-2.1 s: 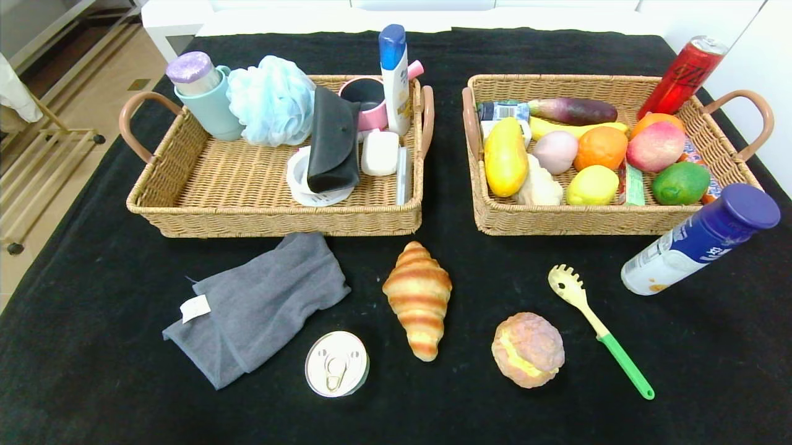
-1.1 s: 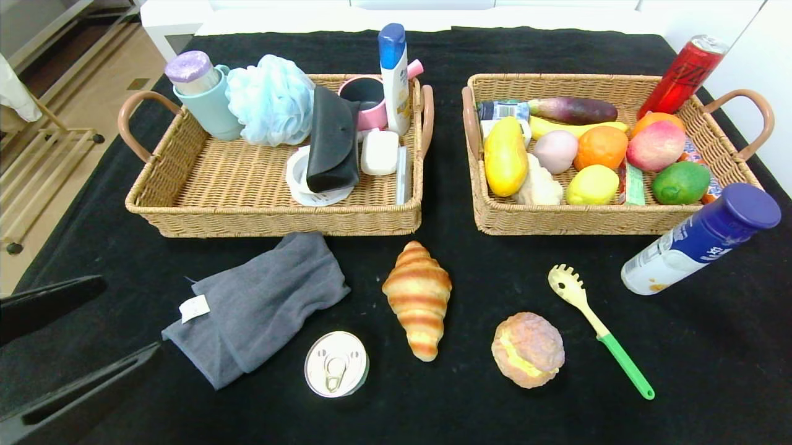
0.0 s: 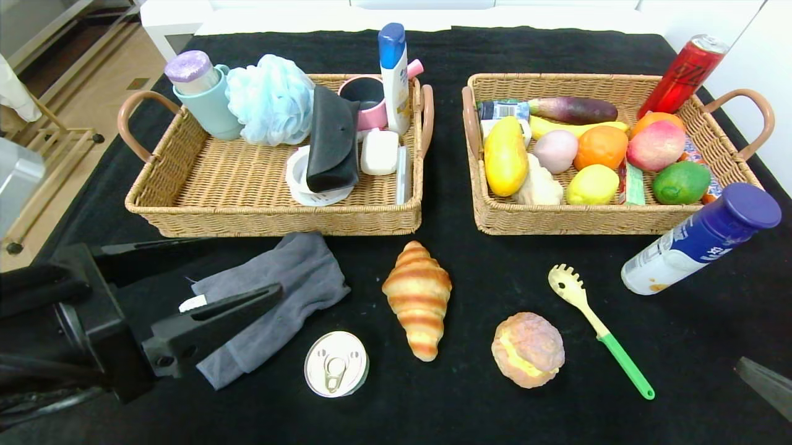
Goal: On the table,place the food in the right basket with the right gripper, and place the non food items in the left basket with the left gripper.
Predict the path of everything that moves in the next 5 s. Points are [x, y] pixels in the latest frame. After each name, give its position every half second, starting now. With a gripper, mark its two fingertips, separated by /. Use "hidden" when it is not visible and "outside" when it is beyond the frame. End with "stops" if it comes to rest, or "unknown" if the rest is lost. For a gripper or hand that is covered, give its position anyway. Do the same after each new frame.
blue and white drink bottle: [699, 240] [699, 240] [699, 240] [699, 240] [701, 240] [704, 241] [705, 244] [716, 244] [739, 176] [726, 100] [707, 67]
left gripper: [218, 242]/[281, 289] [204, 240]/[270, 291] [202, 241]/[267, 293] [201, 240]/[266, 292] [203, 244]/[268, 297] [205, 248]/[271, 304] [207, 253]/[273, 311] stops
right gripper: [735, 362]/[791, 341] [709, 312]/[778, 293] [672, 252]/[747, 246] [652, 231]/[733, 231] [661, 228]/[728, 229] [677, 231]/[718, 231] [677, 234]/[718, 234] [693, 232]/[734, 230] [741, 144]/[779, 146] [728, 67]/[766, 75] [699, 44]/[738, 53]

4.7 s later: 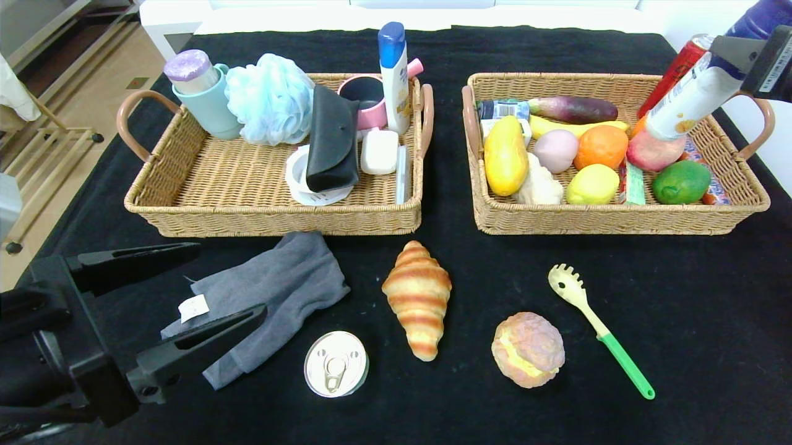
blue and white drink bottle: [715, 69] [699, 66] [683, 62] [670, 89] [657, 137] [647, 155] stops
pink peach: [656, 146] [656, 146] [656, 146] [665, 154] [674, 157] stops
green lime: [681, 183] [681, 183] [681, 183] [688, 187] [695, 191] stops
right gripper: [710, 43]/[750, 52] [688, 46]/[728, 54] [666, 48]/[706, 55] [653, 57]/[708, 66] [648, 69]/[716, 78] [646, 112]/[721, 113] [627, 189]/[703, 177] [582, 258]/[660, 243] [527, 298]/[605, 289] [500, 317]/[573, 308] [491, 328]/[567, 318]

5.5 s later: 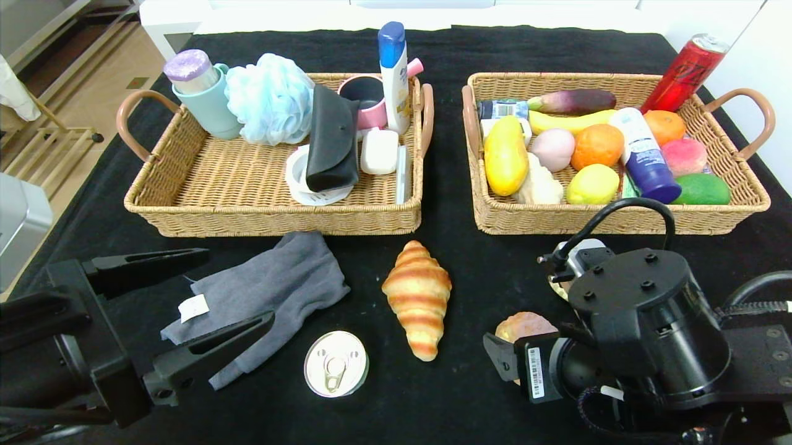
round cream puff bun: [528, 350] [528, 349] [527, 349] [532, 341] [541, 327] [553, 280] [567, 200] [578, 140] [589, 132] [597, 128] [591, 131]
right gripper: [484, 337]/[561, 326] [491, 339]/[557, 329] [498, 341]/[554, 333] [506, 332]/[560, 325] [513, 318]/[571, 310] [524, 270]/[583, 264] [539, 189]/[595, 189] [553, 125]/[605, 130] [566, 117]/[614, 126] [573, 113]/[622, 124] [567, 118]/[628, 128]

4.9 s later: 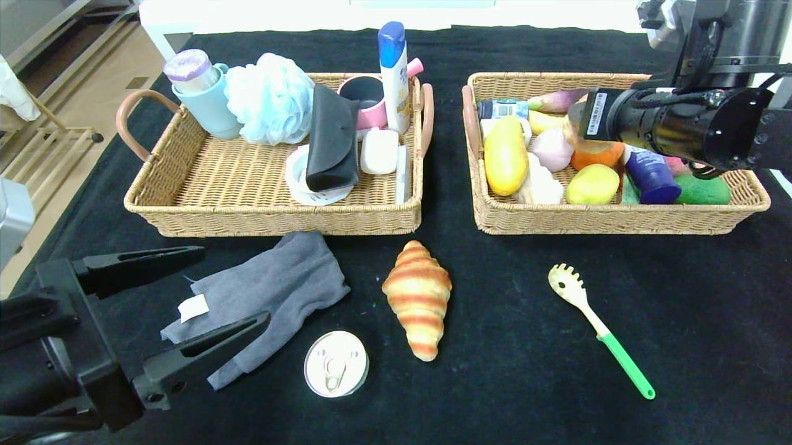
round cream puff bun: [594, 129] [583, 139] [572, 149] stops
right gripper: [568, 112]/[627, 125] [565, 133]/[629, 136] [562, 154]/[631, 148] [572, 233]/[639, 214] [566, 283]/[629, 256] [559, 318]/[627, 280] [553, 328]/[618, 292] [550, 330]/[616, 295] [566, 325]/[608, 305] [578, 322]/[599, 313] [582, 317]/[596, 311]

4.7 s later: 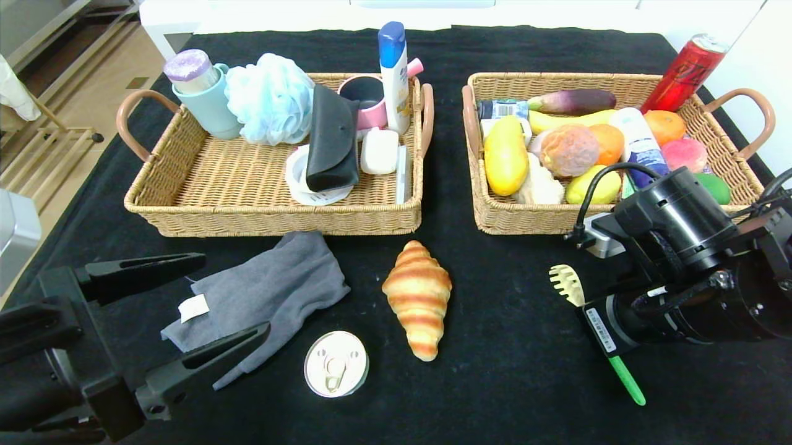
pasta spoon with green handle: [596, 331] [596, 326] [589, 307] [530, 290] [483, 318] [475, 316] [474, 318] [474, 320] [478, 324] stops
right gripper: [583, 321]/[596, 315] [581, 314]/[596, 308] [571, 296]/[589, 291] [512, 278]/[533, 273] [470, 303]/[488, 300] [466, 303]/[481, 301] [465, 305]/[479, 304] [464, 307]/[479, 305] [450, 308]/[493, 307] [442, 305]/[506, 304] [461, 307]/[531, 289]

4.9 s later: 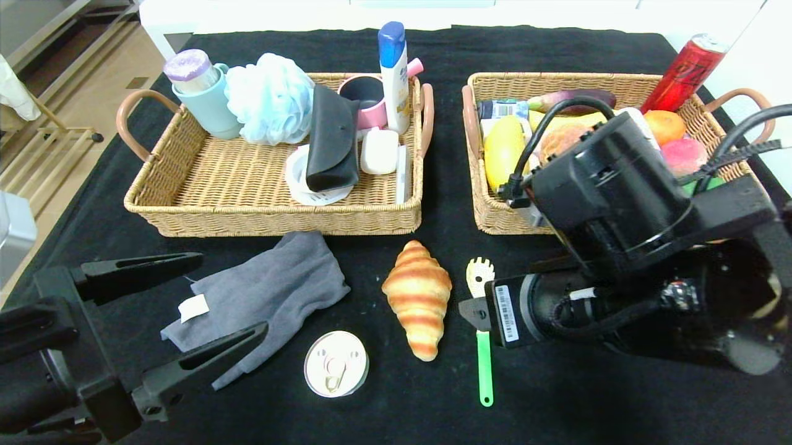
croissant: [418, 298] [418, 298] [418, 298] [418, 298] [418, 298] [418, 298] [418, 298] [427, 284] [440, 265] [452, 246] [515, 192]
left gripper: [203, 258]/[267, 326] [183, 242]/[253, 303] [162, 229]/[234, 292] [146, 220]/[219, 285] [142, 218]/[216, 287] [139, 218]/[213, 289] [139, 220]/[214, 291] [141, 222]/[216, 293] [145, 225]/[219, 296] [148, 227]/[223, 298] [154, 229]/[226, 300]
right gripper: [459, 307]/[530, 290] [471, 308]/[544, 280] [416, 301]/[490, 281] [373, 301]/[448, 285] [369, 309]/[444, 291] [375, 310]/[444, 294] [384, 310]/[441, 296] [395, 293]/[450, 282] [408, 271]/[462, 262] [421, 248]/[474, 241] [490, 182]/[540, 182]

